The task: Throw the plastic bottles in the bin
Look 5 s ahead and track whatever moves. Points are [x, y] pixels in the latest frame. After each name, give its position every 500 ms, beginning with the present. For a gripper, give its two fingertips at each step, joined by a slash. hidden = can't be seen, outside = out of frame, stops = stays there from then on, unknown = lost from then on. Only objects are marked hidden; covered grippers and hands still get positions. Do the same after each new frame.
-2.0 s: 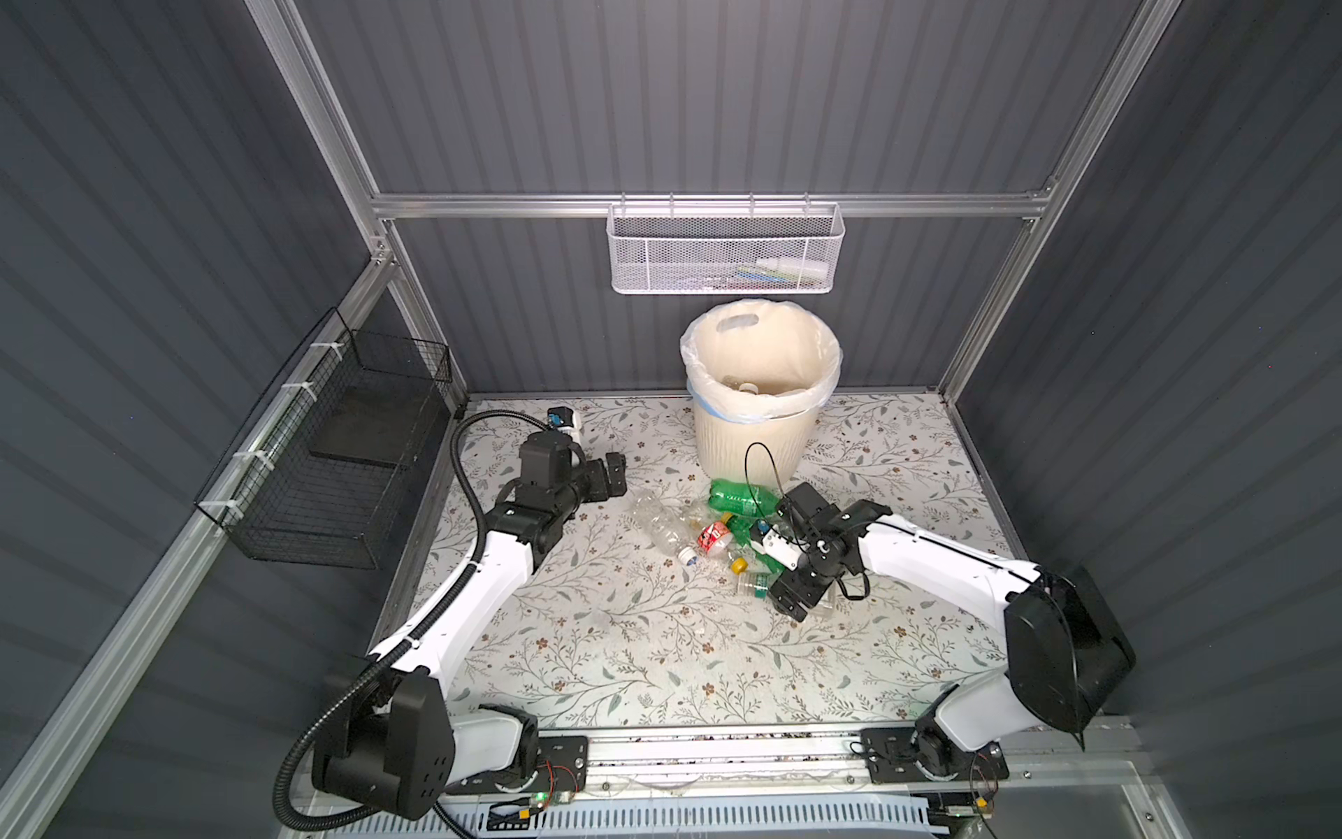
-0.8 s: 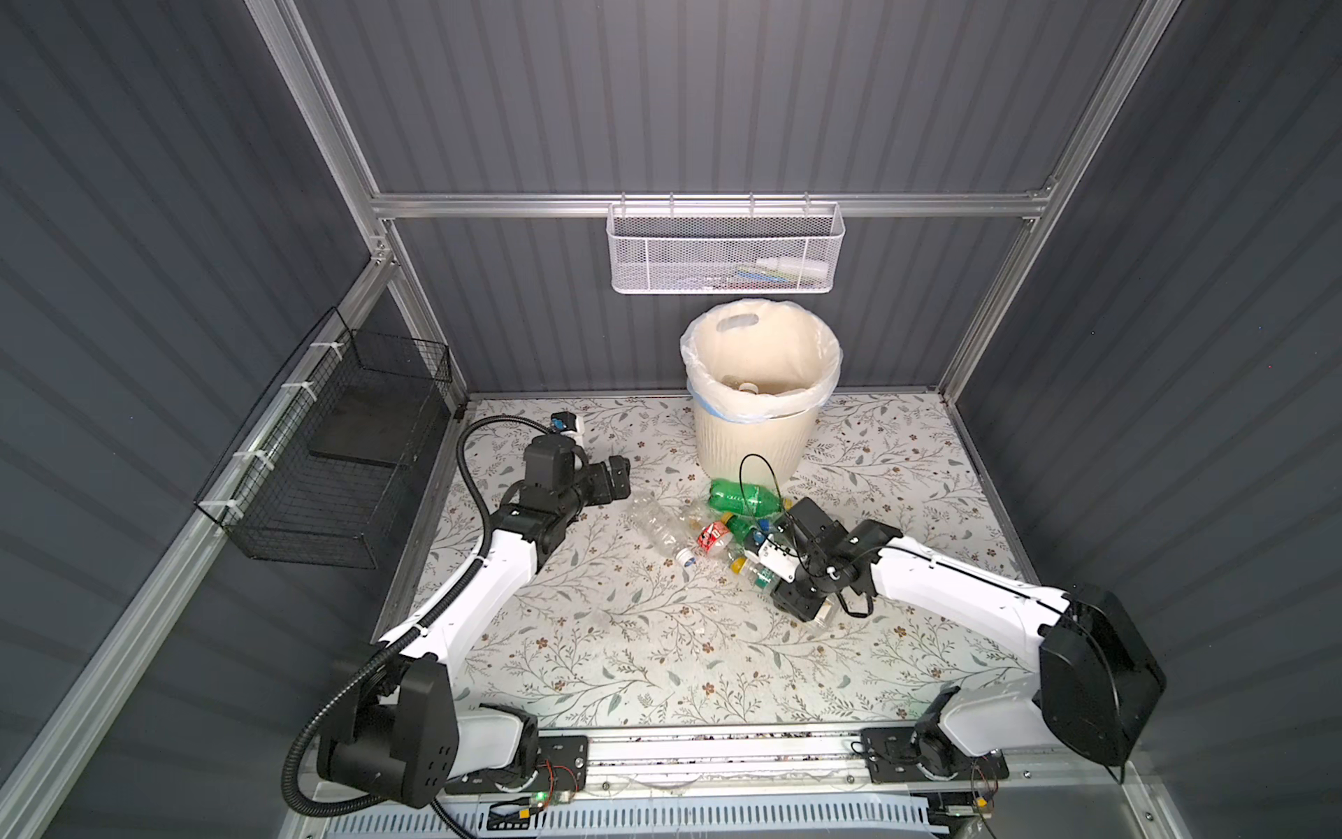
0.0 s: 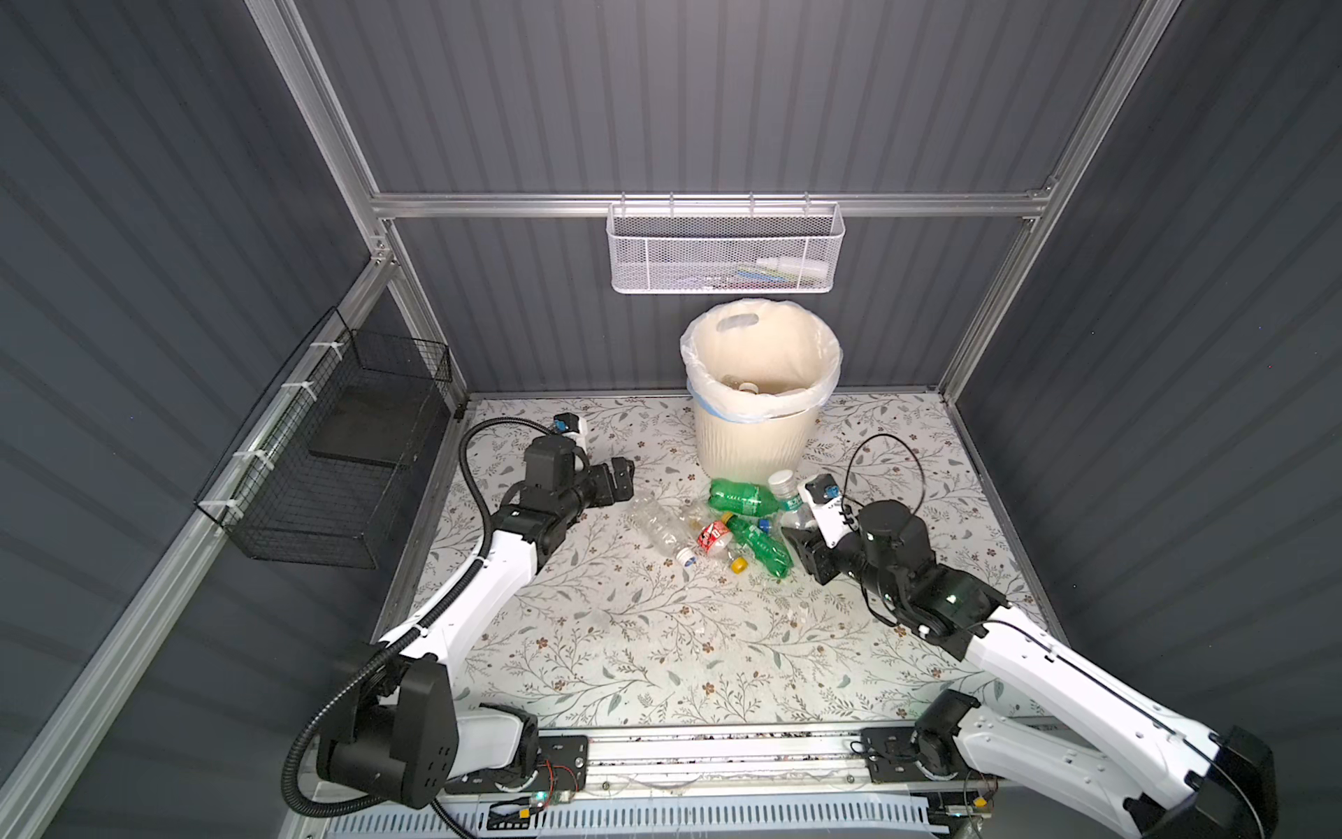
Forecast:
clear bottle with green label: [795, 512] [860, 468] [823, 416] [787, 363] [761, 367] stops
clear bottle with white cap: [665, 533] [665, 533] [665, 533] [665, 533] [665, 533] [665, 533] [662, 535] [658, 538] [652, 537] [643, 525] [621, 491]
left gripper: [627, 461]/[627, 497] [631, 468]/[629, 505] [644, 476]/[640, 513] [657, 483]/[651, 521] [661, 491]/[656, 529] [662, 502]/[669, 536] [663, 506]/[671, 536] [663, 509]/[671, 535] [661, 508]/[667, 534] [653, 502]/[656, 530] [635, 480]/[633, 518]
right gripper: [786, 531]/[822, 577] [835, 480]/[879, 503] [813, 409]/[840, 440] [791, 337]/[802, 377] [862, 336]/[872, 380] [866, 402]/[865, 439] [868, 418]/[864, 452] [869, 427]/[864, 459] [867, 434]/[861, 465] [851, 454]/[848, 485] [826, 472]/[826, 501]

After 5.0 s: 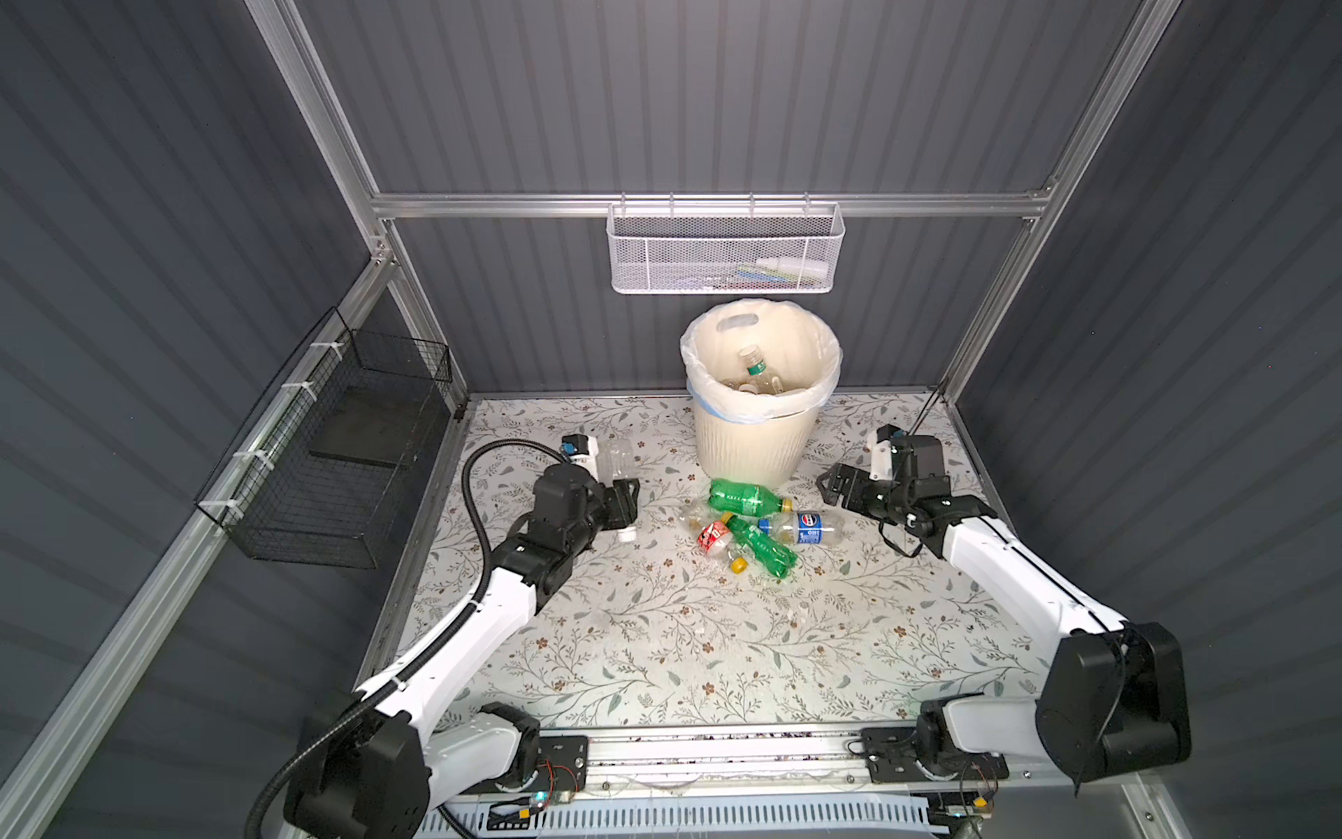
clear bottle with white cap: [621, 491] [593, 434] [633, 268] [732, 371] stops
clear bottle with red label: [713, 537] [713, 537] [713, 537] [713, 537] [713, 537] [713, 537] [713, 537] [713, 537] [715, 535] [740, 519] [822, 492]
left gripper: [635, 480]/[633, 518] [614, 440]/[606, 499] [617, 294]/[665, 298] [709, 310]/[696, 354] [644, 390]/[641, 431] [606, 443]/[606, 480] [604, 457]/[608, 495] [602, 457]/[606, 497] [602, 458]/[606, 498] [604, 459]/[608, 498] [616, 457]/[614, 497]
right gripper: [826, 472]/[826, 501] [820, 476]/[822, 508] [826, 474]/[826, 505] [820, 480]/[822, 514] [781, 503]/[788, 536] [719, 520]/[736, 550] [681, 526]/[700, 556] [677, 535]/[696, 564] [681, 534]/[700, 563] [719, 518]/[738, 553] [804, 492]/[822, 539]

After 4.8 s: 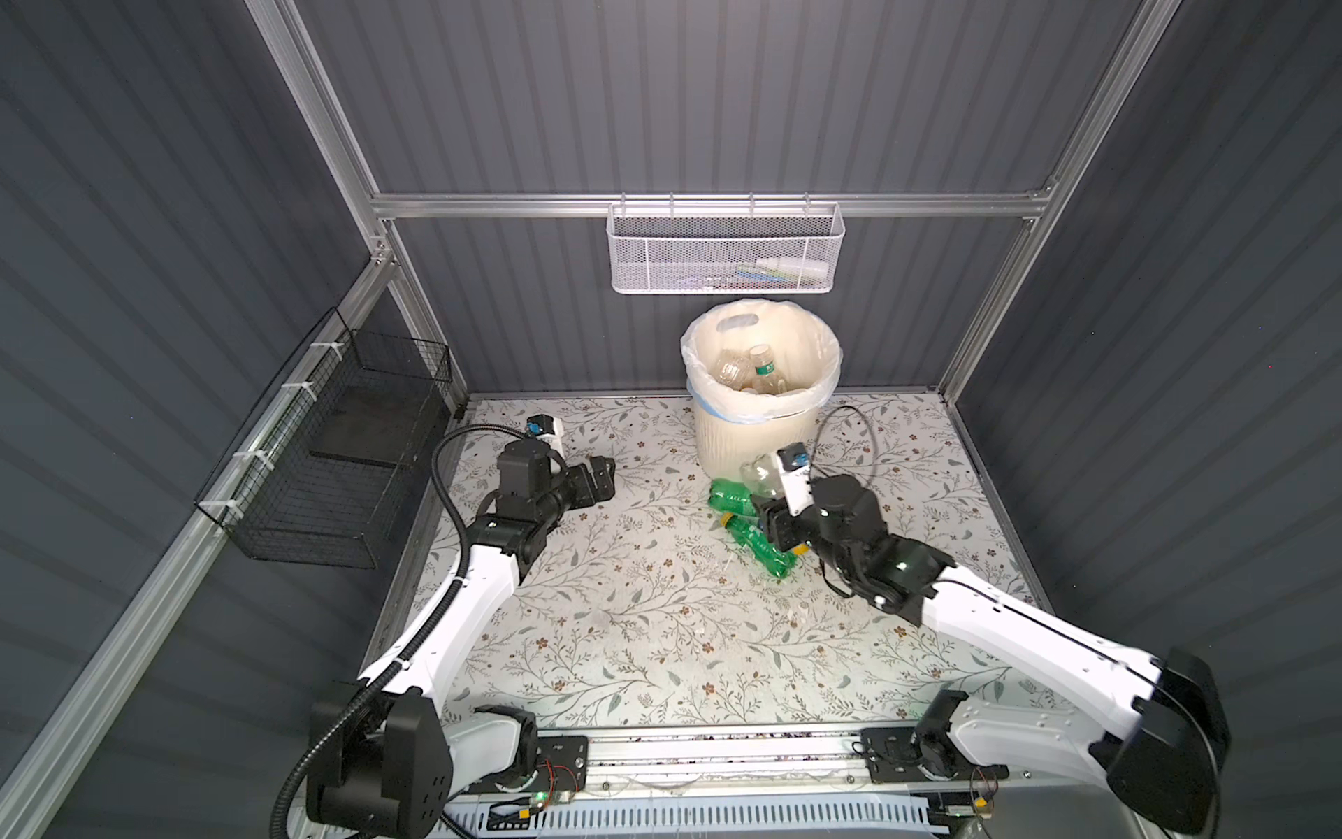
clear bottle with red label: [774, 499] [893, 480] [883, 268] [824, 326] [770, 380] stops
green bottle with yellow cap: [761, 547] [761, 547] [761, 547] [761, 547] [761, 547] [758, 550] [754, 553] [734, 552] [709, 544] [661, 501] [607, 457]
left gripper: [608, 457]/[610, 497] [629, 457]/[621, 497] [677, 482]/[665, 520] [714, 500]/[708, 535] [751, 517]/[751, 551] [760, 526]/[754, 558] [761, 532]/[747, 562] [742, 534]/[727, 562] [713, 526]/[700, 556] [663, 496]/[655, 536] [608, 457]/[607, 521]
right gripper: [763, 505]/[782, 545] [866, 472]/[881, 529] [851, 275]/[868, 325] [858, 326]/[866, 371] [864, 374]/[864, 414] [872, 384]/[872, 423] [880, 393]/[880, 429] [881, 400]/[881, 436] [877, 419]/[877, 453] [856, 460]/[857, 493] [832, 480]/[835, 513]

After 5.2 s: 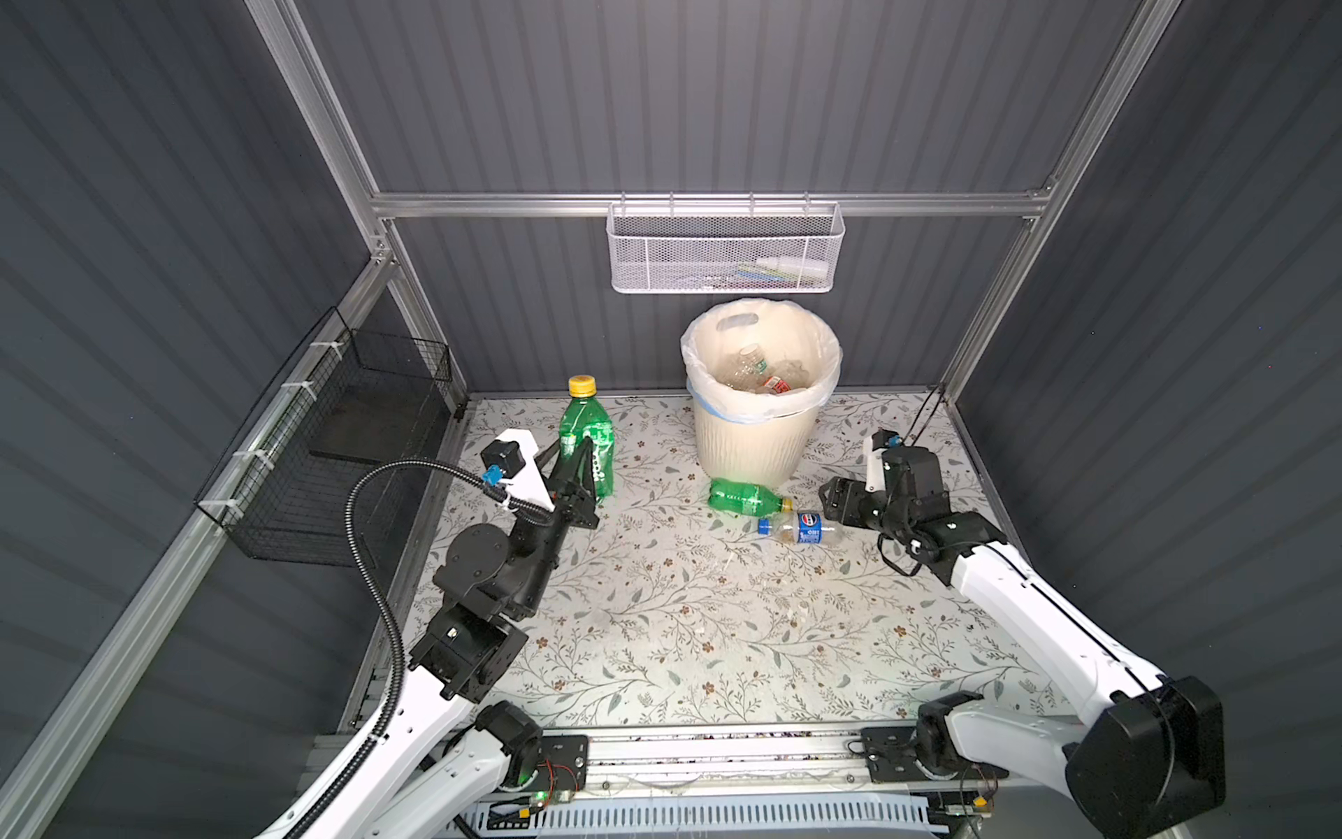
green bottle with yellow cap: [587, 440] [740, 287] [778, 361] stops
clear bottle with blue label: [799, 526] [799, 526] [799, 526] [799, 526] [799, 526] [799, 526] [799, 531] [803, 531] [819, 515] [866, 468] [881, 373]
left gripper: [587, 443]/[589, 516] [763, 262]/[751, 319] [692, 340]/[686, 388] [627, 418]/[628, 460] [616, 438]/[618, 477] [618, 440]/[620, 480] [619, 443]/[621, 483] [621, 448]/[623, 487] [625, 453]/[624, 493] [636, 461]/[629, 504] [662, 477]/[648, 523]
right gripper: [824, 485]/[826, 518] [816, 487]/[820, 520] [809, 501]/[816, 537] [799, 526]/[819, 556] [793, 529]/[818, 555] [789, 532]/[816, 555] [791, 540]/[818, 563] [793, 542]/[821, 566] [805, 529]/[834, 561] [845, 481]/[870, 531] [861, 380]/[886, 430]

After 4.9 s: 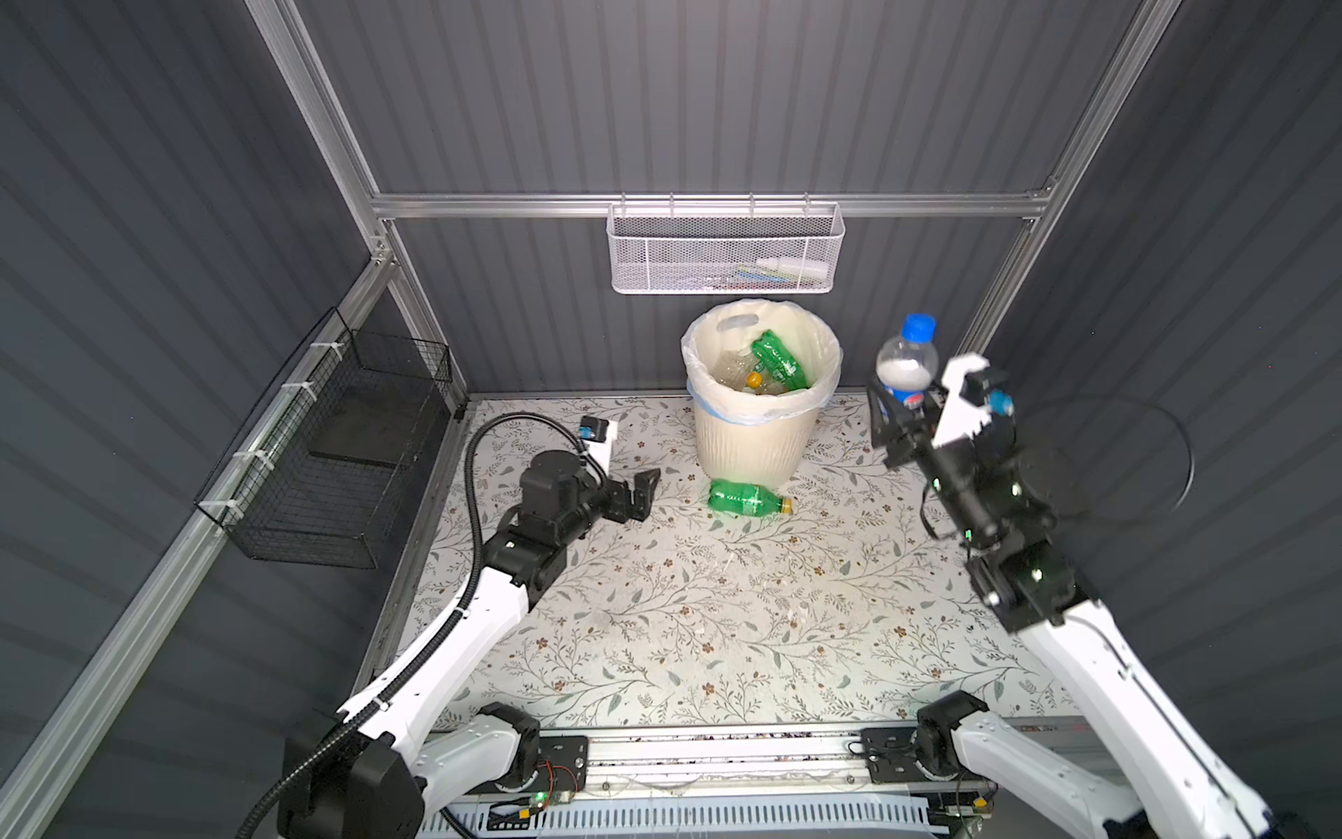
clear bottle with blue label: [904, 373] [734, 371] stops
green bottle with yellow cap: [747, 499] [747, 499] [747, 499] [750, 499] [752, 504] [754, 509] [751, 516] [717, 510] [634, 464] [627, 415] [751, 381]
left gripper: [656, 472]/[644, 518] [696, 514]/[677, 556] [731, 496]/[712, 545] [755, 488]/[739, 533] [764, 492]/[749, 536] [762, 496]/[746, 538] [753, 503]/[736, 545] [708, 500]/[701, 555] [619, 472]/[638, 519] [601, 418]/[637, 437] [701, 361]/[700, 399]
right gripper: [872, 390]/[900, 440] [784, 317]/[799, 359] [868, 394]/[871, 434] [892, 443]/[892, 481] [893, 454]/[893, 492] [892, 456]/[892, 494] [891, 457]/[891, 495] [858, 478]/[865, 512] [806, 503]/[810, 537] [791, 501]/[795, 537] [792, 509]/[798, 545]

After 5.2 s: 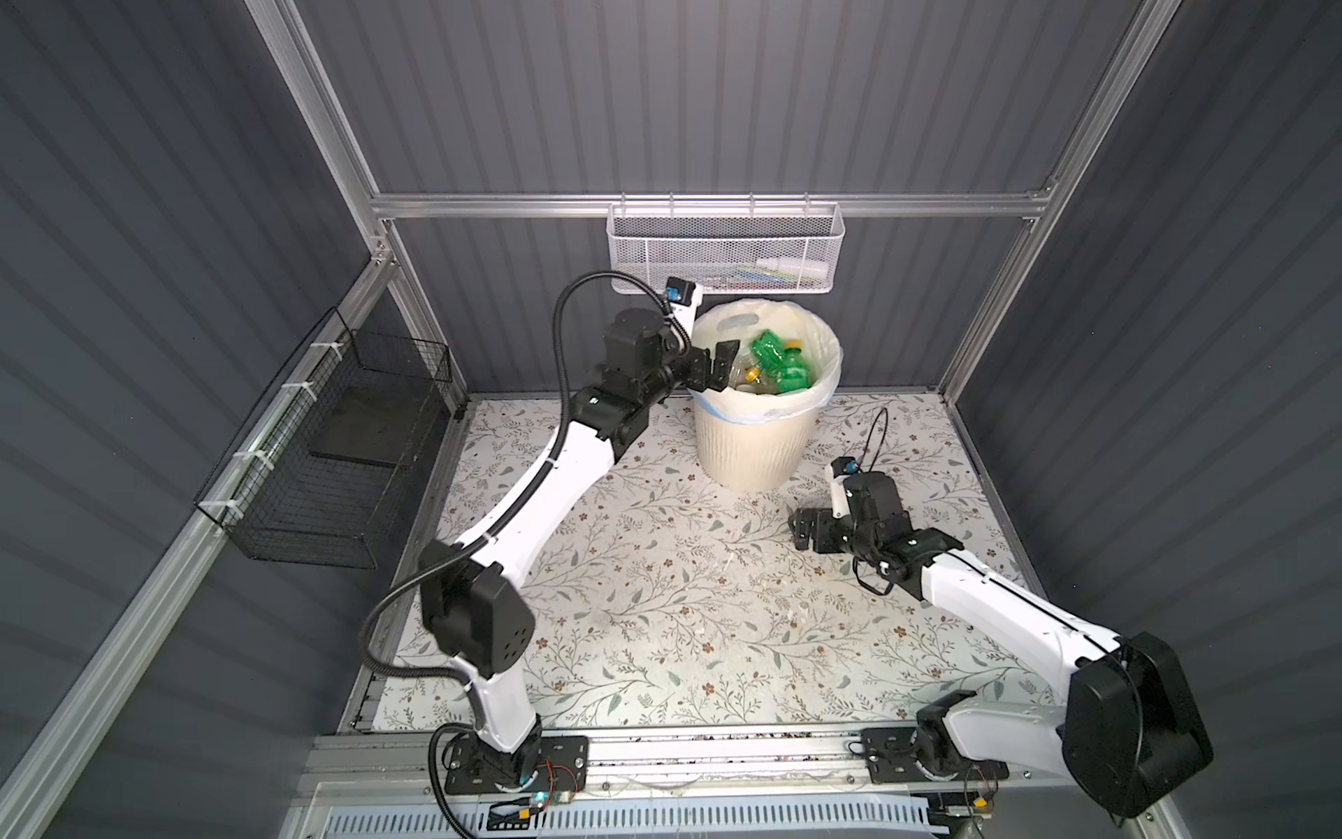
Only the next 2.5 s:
left gripper: [734, 342]/[721, 386] [610, 438]/[614, 478] [526, 508]/[568, 514] stops
right gripper: [793, 512]/[799, 547] [851, 493]/[845, 529] [914, 501]/[897, 531] [900, 497]/[887, 530] [886, 494]/[877, 529] [883, 493]/[874, 529]

